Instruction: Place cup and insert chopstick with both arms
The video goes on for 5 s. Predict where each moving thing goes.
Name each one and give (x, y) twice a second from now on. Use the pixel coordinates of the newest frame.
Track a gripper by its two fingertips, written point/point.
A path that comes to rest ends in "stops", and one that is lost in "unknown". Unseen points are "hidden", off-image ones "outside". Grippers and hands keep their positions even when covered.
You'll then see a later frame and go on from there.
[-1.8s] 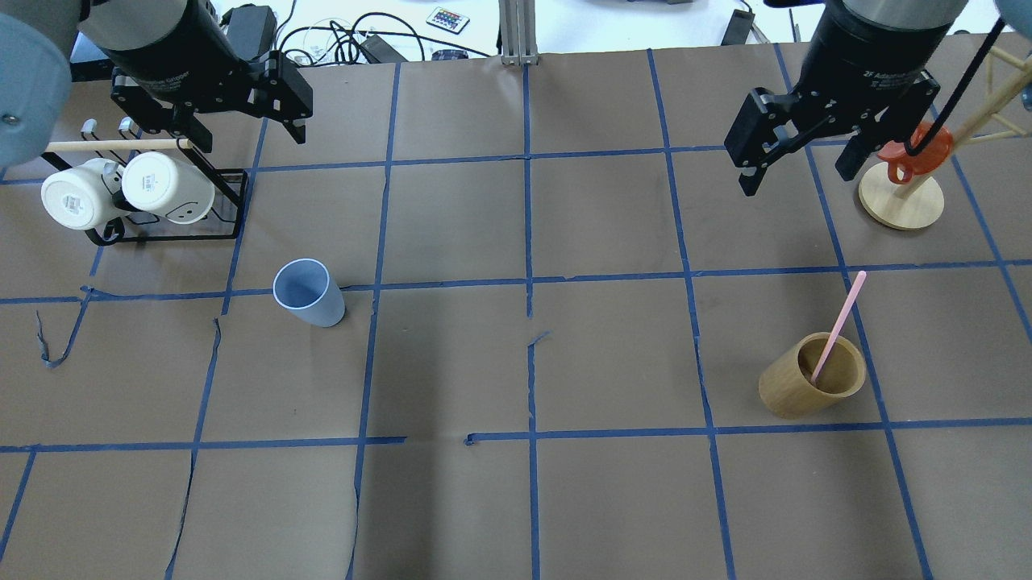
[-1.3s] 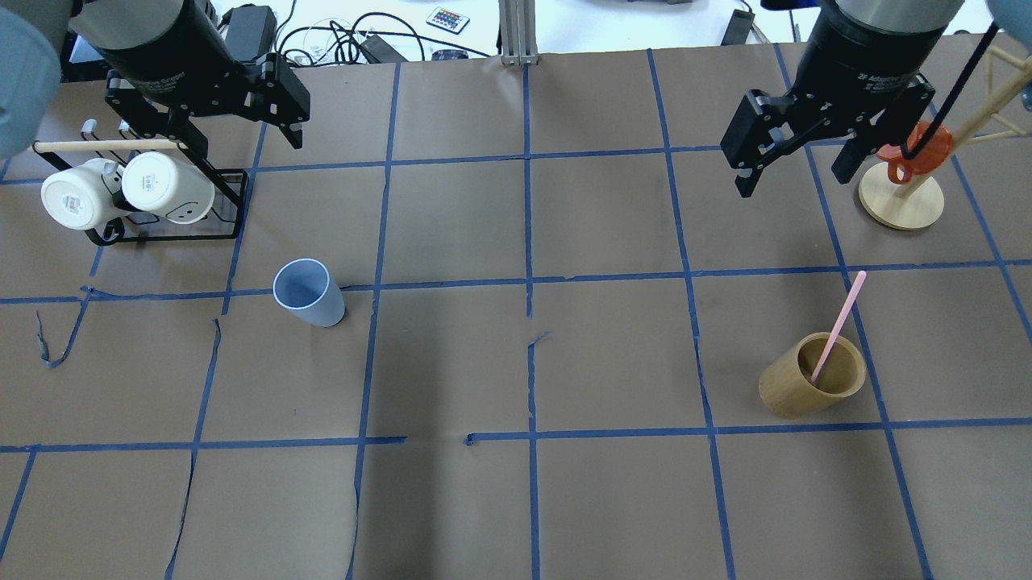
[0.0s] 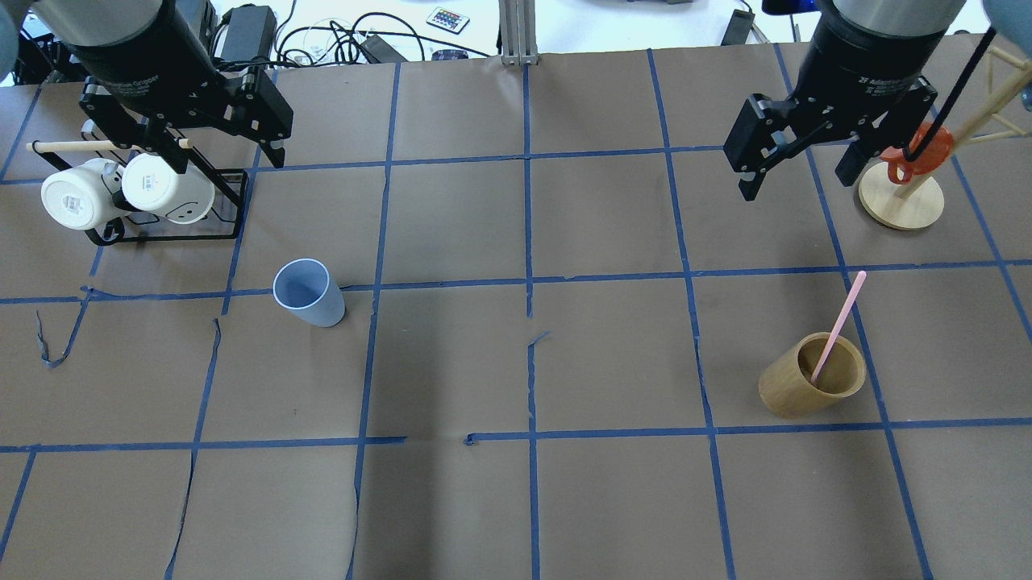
light blue cup: (310, 293) (310, 293) (310, 293) (310, 293) (310, 293) (310, 293) (311, 293) (351, 281) (457, 255) (502, 240) (524, 239)
robot's left gripper: (189, 165)/(279, 159) (193, 175)/(281, 169) (163, 215)/(241, 211) (183, 268)/(250, 261) (213, 287)/(277, 279) (238, 291)/(293, 283) (276, 307)/(296, 304) (316, 283)/(319, 283) (431, 264)/(434, 263) (480, 248)/(483, 247) (499, 245)/(503, 244)
robot's right gripper: (749, 193)/(838, 180) (748, 191)/(837, 179) (754, 194)/(843, 180) (772, 210)/(862, 193) (795, 243)/(882, 229) (841, 256)/(927, 254) (834, 270)/(913, 272) (819, 270)/(887, 274) (825, 271)/(873, 275) (831, 274)/(865, 277) (831, 277)/(863, 279)

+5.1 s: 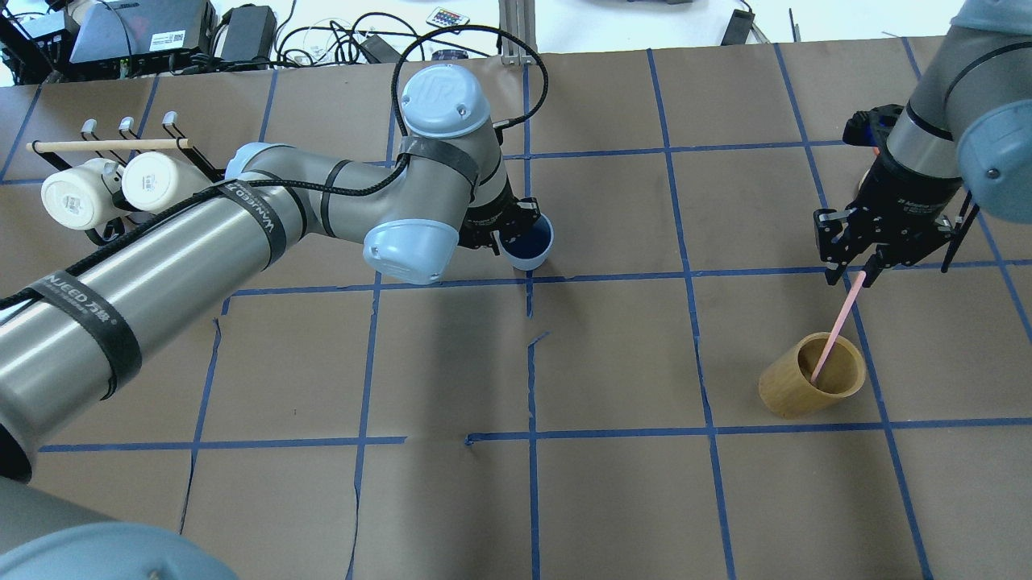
pink chopstick: (834, 335) (834, 335) (836, 333) (838, 330) (846, 316) (864, 277) (800, 204) (697, 156) (571, 141) (535, 156) (521, 169)
robot's left gripper: (499, 246)/(504, 244) (460, 203)/(505, 189) (310, 142)/(384, 137) (244, 141)/(326, 139) (222, 142)/(306, 139) (208, 148)/(292, 143) (209, 149)/(294, 144) (208, 149)/(292, 144) (208, 150)/(293, 144) (210, 159)/(294, 153) (208, 158)/(293, 153)
robot's right gripper: (831, 278)/(863, 280) (832, 283)/(864, 285) (837, 285)/(856, 286) (843, 285)/(851, 286) (859, 270)/(867, 270) (883, 216)/(892, 217) (847, 138)/(856, 138) (690, 85)/(698, 85) (572, 96)/(581, 95) (536, 112)/(544, 112) (520, 130)/(527, 130)

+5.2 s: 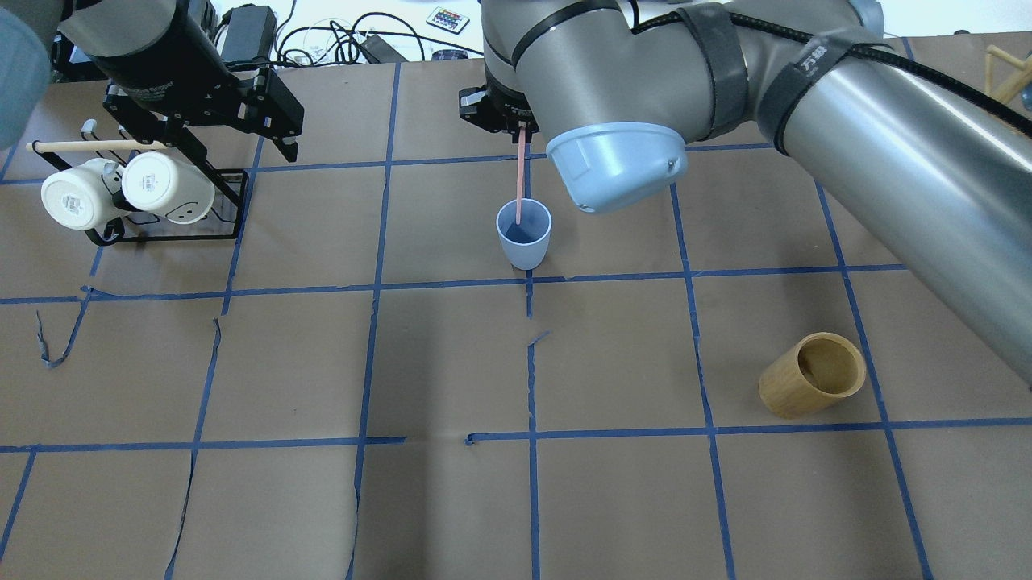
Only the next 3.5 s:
pink chopstick: (521, 174) (547, 222) stops
robot's right gripper: (520, 134)/(528, 133) (511, 125)/(567, 124) (600, 168)/(682, 162) (699, 203)/(787, 192) (734, 193)/(817, 191) (738, 218)/(827, 215) stops

